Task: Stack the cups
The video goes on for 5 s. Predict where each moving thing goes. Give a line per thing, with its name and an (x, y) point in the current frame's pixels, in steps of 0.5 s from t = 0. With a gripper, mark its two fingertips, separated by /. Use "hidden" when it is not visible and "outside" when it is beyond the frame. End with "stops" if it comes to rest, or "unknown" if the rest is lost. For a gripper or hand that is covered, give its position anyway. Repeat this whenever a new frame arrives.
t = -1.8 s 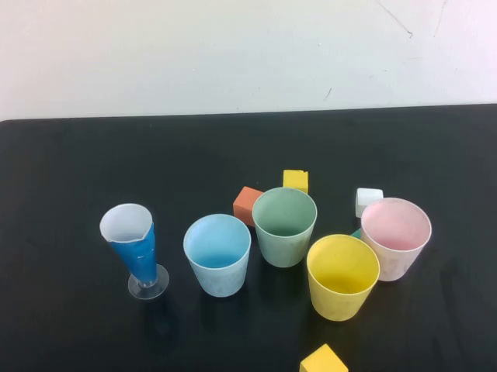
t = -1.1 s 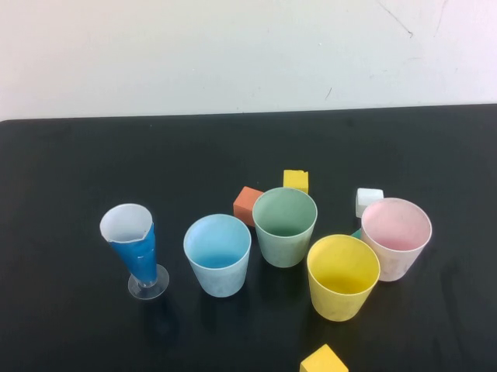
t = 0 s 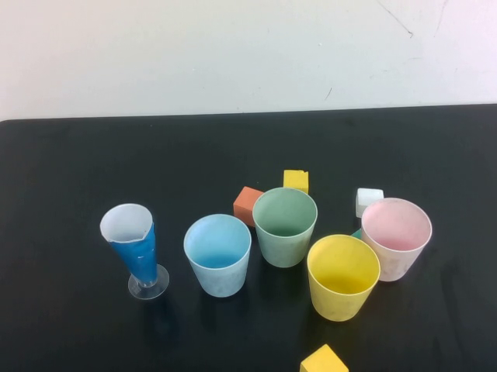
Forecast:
light blue cup: (217, 255) (217, 255) (217, 255) (217, 255) (217, 255) (217, 255) (217, 255) (217, 255) (219, 254) (221, 232) (218, 182)
robot's left gripper: outside outside outside outside outside (89, 250)/(89, 250) (146, 212)/(146, 212) (215, 198)/(248, 216) (211, 222)/(240, 239) (228, 248)/(230, 249) (211, 177)/(213, 178)

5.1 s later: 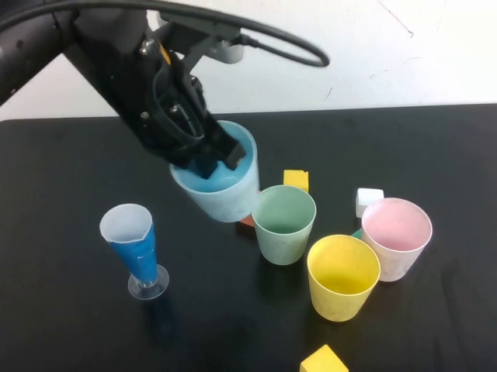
light blue cup: (217, 171) (269, 182) (285, 213) stops
yellow cup: (342, 277) (342, 277) (342, 277) (342, 277) (342, 277) (342, 277) (342, 277) (342, 277) (340, 266) (315, 210) (292, 180)
robot's left gripper: (216, 175)/(218, 176) (273, 187)/(275, 188) (275, 194)/(287, 198) (255, 133)/(256, 134) (169, 265)/(169, 266) (114, 333)/(114, 333) (106, 360)/(106, 360) outside outside outside (115, 369)/(115, 369)
robot's right gripper: outside outside outside outside outside (448, 217)/(448, 217) (368, 238)/(360, 201) (349, 267)/(340, 228) (335, 248)/(334, 246) (323, 181)/(323, 180) (294, 155)/(294, 153)

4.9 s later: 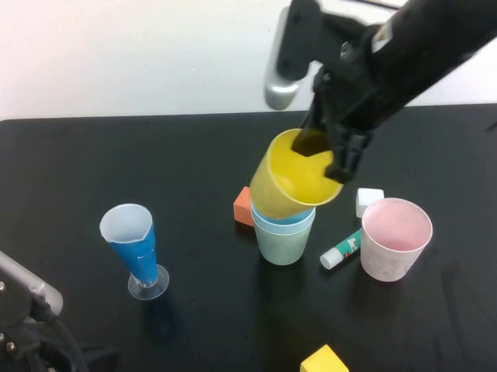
yellow cup: (295, 174) (281, 200) (284, 204) stops
pink cup: (394, 239) (394, 239) (394, 239) (394, 239) (394, 239) (396, 177) (334, 135) (298, 170) (289, 187) (286, 194) (286, 194)
robot's left gripper: (115, 369)/(115, 369) (116, 367)/(116, 367) (117, 365)/(117, 366) (116, 369)/(116, 369) outside outside outside outside (111, 369)/(111, 369) outside outside
robot's right gripper: (300, 149)/(300, 148) (304, 170)/(307, 162) (352, 137)/(362, 118) (418, 198)/(435, 177) (394, 238)/(409, 221) (400, 199)/(401, 198) (348, 95)/(349, 94) (299, 166)/(302, 162) (306, 142)/(316, 128) (324, 121)/(326, 114) (466, 222)/(466, 222)

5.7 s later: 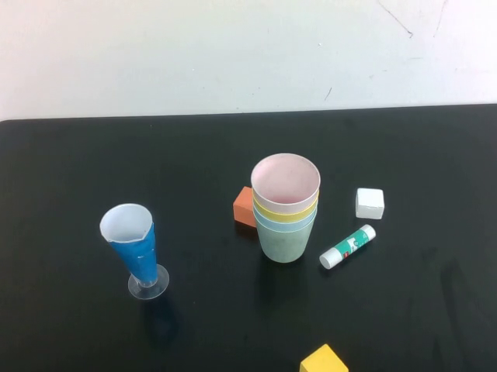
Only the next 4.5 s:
robot's left gripper: outside outside outside outside outside outside outside (3, 366)/(3, 367) outside unknown

